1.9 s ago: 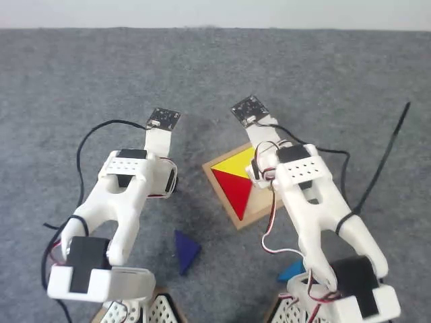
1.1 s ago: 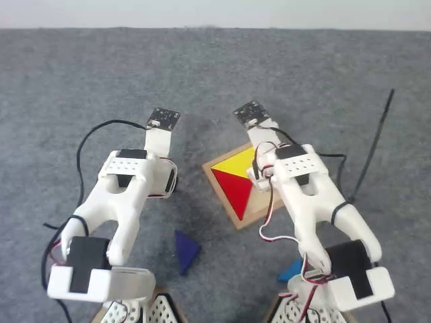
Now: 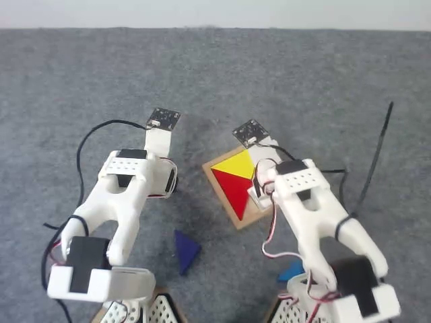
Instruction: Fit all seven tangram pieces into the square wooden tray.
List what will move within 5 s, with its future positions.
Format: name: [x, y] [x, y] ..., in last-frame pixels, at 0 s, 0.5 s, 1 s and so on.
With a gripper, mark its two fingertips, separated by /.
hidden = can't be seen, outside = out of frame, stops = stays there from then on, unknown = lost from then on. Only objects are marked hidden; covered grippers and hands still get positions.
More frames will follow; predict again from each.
orange parallelogram: hidden hidden hidden [268, 161] [268, 161] [268, 161] [268, 161] [268, 161] hidden hidden [266, 151]
right gripper: [262, 194]/[273, 188] [261, 175]/[273, 170] [264, 171]/[275, 166] [291, 194]/[304, 190] [303, 218]/[325, 215] [289, 213]/[310, 210] [296, 210]/[318, 208] [295, 207]/[316, 203] [262, 201]/[275, 183] [260, 195]/[268, 175] [261, 191]/[266, 170]

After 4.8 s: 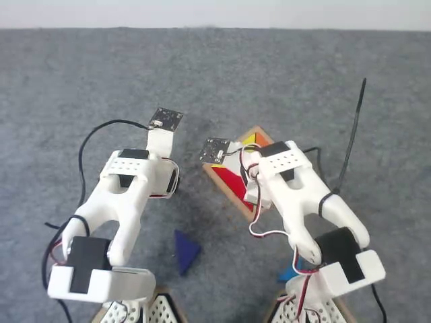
green square: hidden hidden hidden [263, 184] hidden [278, 173] [270, 179] [263, 185] hidden hidden hidden
right gripper: [261, 192]/[266, 171] [260, 189]/[266, 168] [260, 190]/[267, 170] [265, 189]/[274, 171] [277, 178]/[287, 165] [289, 168]/[299, 163] [283, 174]/[292, 170] [268, 184]/[279, 176] [260, 193]/[274, 181] [259, 195]/[273, 180] [263, 183]/[279, 172]

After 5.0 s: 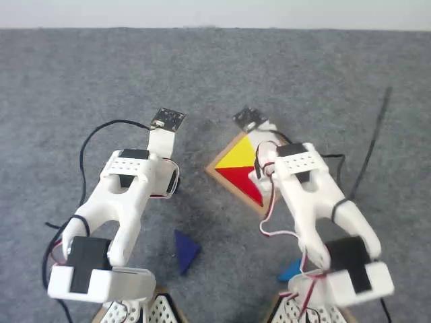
square wooden tray: [257, 169] [258, 168] [258, 168] [258, 168] [258, 168] [258, 168] [258, 168] [255, 168] [247, 168] [242, 168] [242, 168]
large yellow triangle: [241, 154] [241, 154] [241, 154] [241, 154] [241, 154] [241, 154] [241, 154] [238, 154] [232, 153] [227, 152] [227, 152]
large red triangle: [245, 181] [246, 181] [246, 180] [246, 180] [246, 180] [246, 180] [246, 180] [242, 180] [233, 179] [228, 178] [228, 178]
orange parallelogram: hidden hidden [264, 144] [264, 144] [264, 144] [264, 144] [264, 144] [262, 144] [256, 145] stops
small tan triangle: hidden hidden [261, 157] [261, 157] [261, 157] [261, 157] [261, 157] [259, 157] [252, 158] [249, 158] [249, 158]
green square: hidden hidden [281, 165] hidden [271, 173] [271, 173] [271, 174] [267, 174] [258, 175] [253, 176] [253, 176]
right gripper: [263, 183]/[279, 172] [279, 175]/[291, 168] [280, 173]/[289, 169] [269, 176]/[278, 172] [273, 172]/[282, 168] [277, 172]/[286, 169] [284, 170]/[292, 167] [279, 168]/[288, 165] [266, 171]/[275, 167] [260, 168]/[269, 165] [306, 203]/[315, 201]

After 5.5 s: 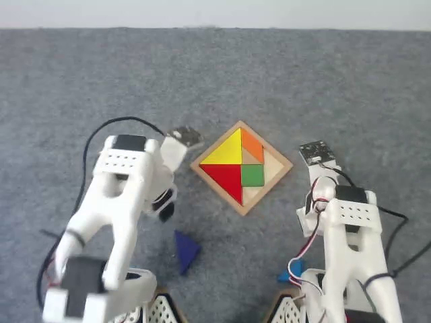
dark purple triangle: [186, 251] [186, 251] [189, 250] [206, 236] [213, 230] [212, 230] [211, 219] [218, 201] [217, 190] [221, 196] [225, 204]
left gripper: [158, 210]/[165, 219] [174, 246]/[177, 268] [178, 248]/[181, 270] [187, 214]/[195, 227] [201, 215]/[212, 227] [208, 223]/[222, 237] [206, 212]/[218, 225] [210, 196]/[221, 208] [190, 180]/[202, 189] [191, 180]/[203, 189] [200, 184]/[212, 195]

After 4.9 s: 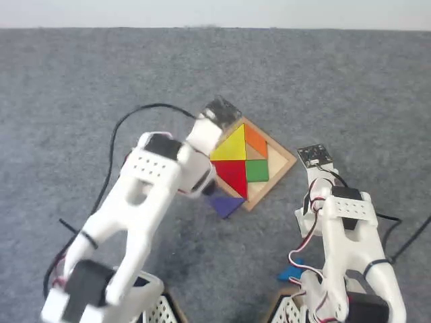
large red triangle: [232, 174] [234, 173] [235, 172] [239, 171] stops
green square: [257, 170] [259, 169] [260, 168] [264, 166] stops
dark purple triangle: [225, 205] [226, 202] [228, 200] [226, 196] [216, 194] [196, 198] [193, 198] hidden hidden hidden hidden
left gripper: [197, 183]/[209, 194] [209, 189]/[221, 202] [222, 194]/[232, 210] [219, 191]/[230, 206] [210, 190]/[221, 204] [191, 191]/[203, 204] [187, 193]/[197, 207] [184, 183]/[192, 196] [213, 159]/[225, 166] [245, 146]/[260, 147] [263, 149]/[279, 145]

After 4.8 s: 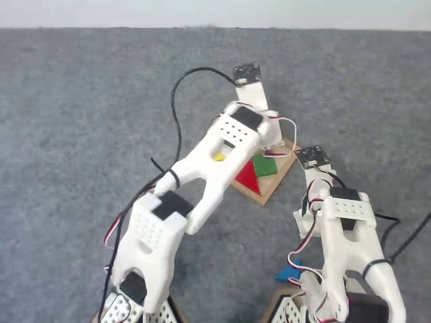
left gripper: [259, 147]/[274, 143] [271, 151]/[286, 148] [274, 152]/[290, 148] [271, 144]/[291, 143] [261, 136]/[280, 138] [225, 131]/[243, 134] [144, 124]/[160, 128] [128, 124]/[144, 128] [126, 120]/[141, 124] [117, 118]/[133, 121] [115, 118]/[131, 120]
right gripper: [303, 228]/[312, 226] [302, 228]/[311, 226] [302, 228]/[311, 226] [302, 228]/[310, 226] [302, 229]/[310, 227] [307, 239]/[314, 234] [321, 263]/[323, 252] [313, 264]/[310, 249] [302, 266]/[294, 249] [300, 264]/[295, 246] [302, 263]/[300, 244]

